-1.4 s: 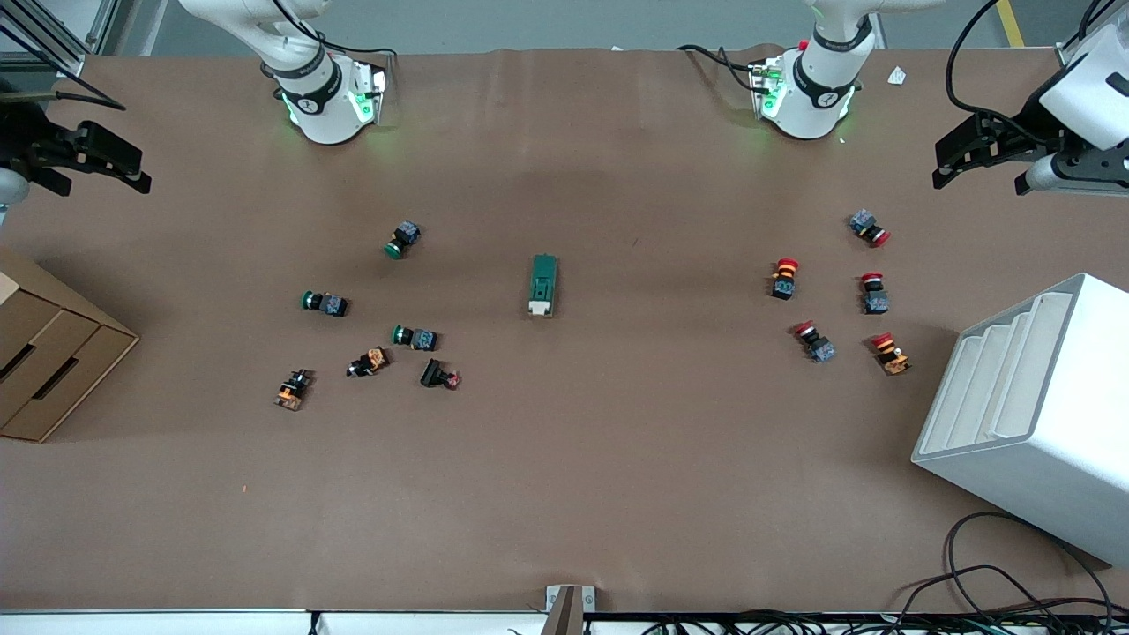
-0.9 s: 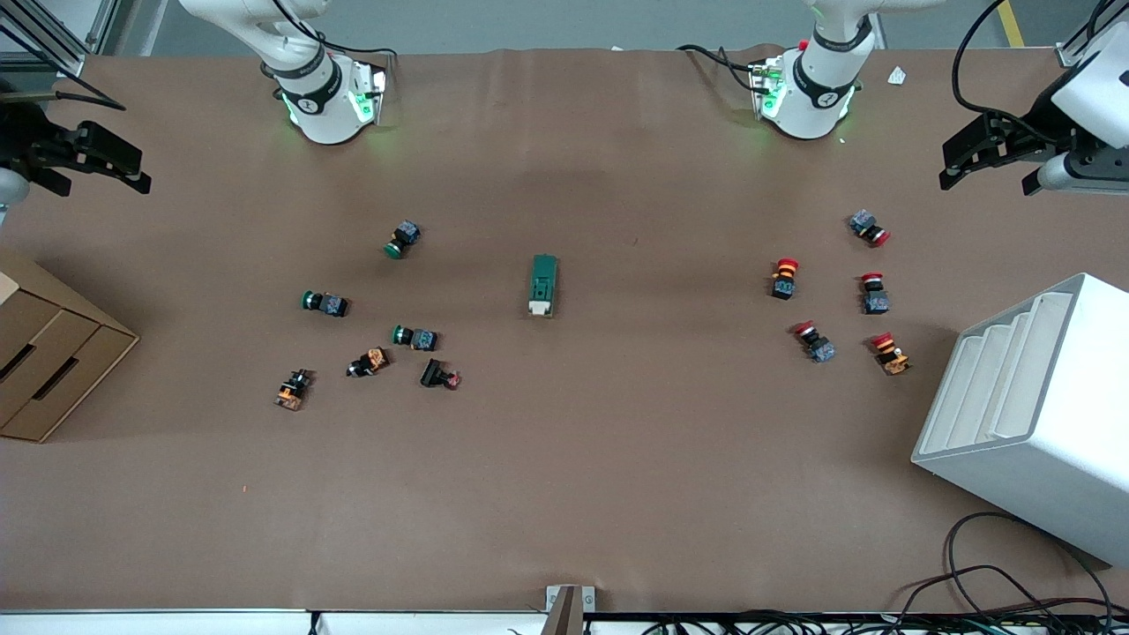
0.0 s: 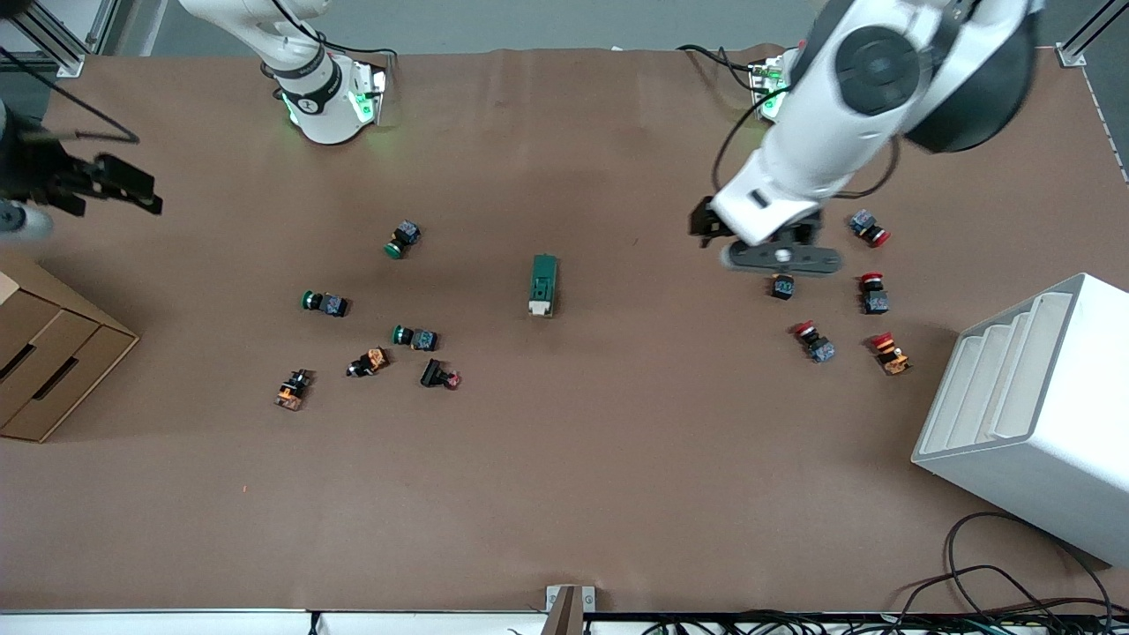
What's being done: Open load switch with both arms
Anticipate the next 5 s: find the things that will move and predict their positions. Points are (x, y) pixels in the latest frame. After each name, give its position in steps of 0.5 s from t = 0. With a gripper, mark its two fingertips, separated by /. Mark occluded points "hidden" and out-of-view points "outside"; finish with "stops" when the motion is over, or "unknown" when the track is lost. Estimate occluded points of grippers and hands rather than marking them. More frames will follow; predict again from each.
robot's left gripper: (703, 243)/(767, 248) (605, 237)/(661, 239) (554, 227)/(603, 224) (534, 240)/(579, 235) (522, 246)/(564, 242) (522, 252)/(564, 252) stops
robot's right gripper: (90, 213)/(161, 211) (124, 271)/(188, 271) (193, 297)/(250, 311) (334, 302)/(376, 335) (440, 303)/(465, 348) (502, 297)/(511, 346) (526, 281)/(533, 326) (534, 275)/(539, 320) (536, 267)/(543, 312) (526, 256)/(534, 301) (527, 245)/(537, 290)

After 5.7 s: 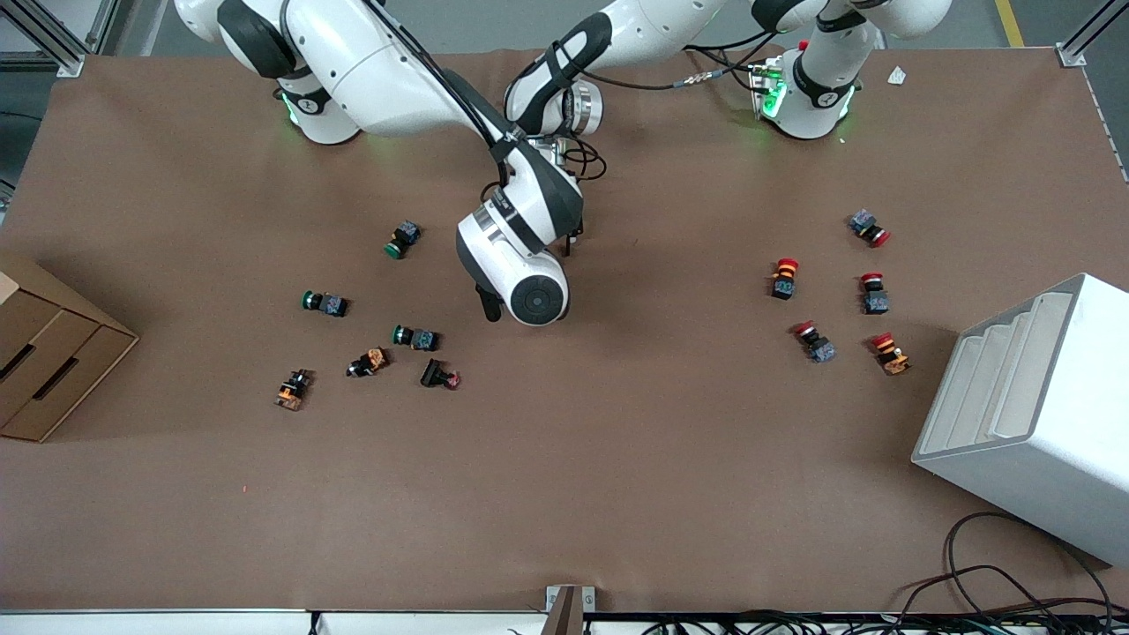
robot's left gripper: (525, 255)/(567, 255) (525, 253)/(567, 254) (525, 251)/(567, 252) (525, 251)/(567, 251) (525, 249)/(567, 250) (526, 249)/(567, 249) (526, 249)/(567, 249) (526, 249)/(567, 249) (526, 243)/(567, 239) (509, 232)/(552, 223) (542, 271)/(592, 257)
robot's right gripper: (527, 234)/(539, 277) (528, 229)/(541, 273) (529, 225)/(543, 268) (526, 224)/(541, 267) (527, 224)/(541, 266) (527, 224)/(542, 266) (524, 226)/(541, 267) (441, 249)/(477, 284) (301, 329)/(356, 345) (158, 363)/(221, 361) (113, 352)/(182, 350)

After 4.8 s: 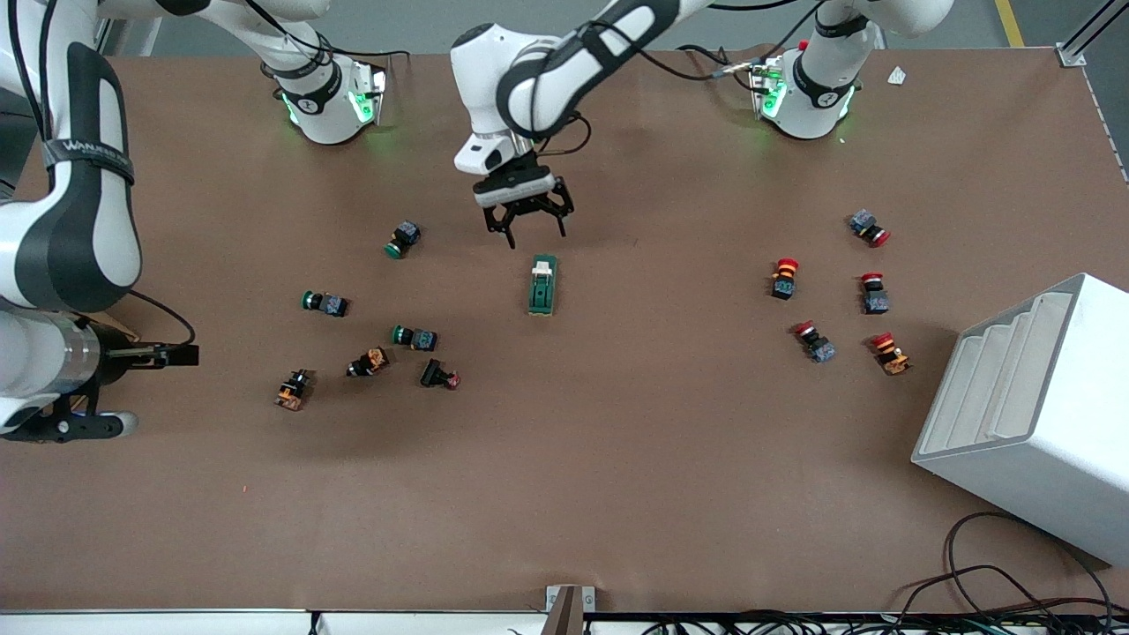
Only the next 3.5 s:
robot's left gripper: (516, 247)/(562, 236) (571, 285)/(625, 268) (637, 317)/(695, 294) (732, 309)/(798, 285) (797, 308)/(868, 291) (934, 257)/(1013, 253) (916, 205)/(992, 209) (916, 178)/(992, 182)
robot's right gripper: (128, 359)/(193, 357) (110, 336)/(179, 334) (104, 318)/(172, 317) (83, 312)/(151, 306) (86, 305)/(156, 297) (86, 274)/(157, 267) (56, 241)/(133, 233) (57, 219)/(135, 210)

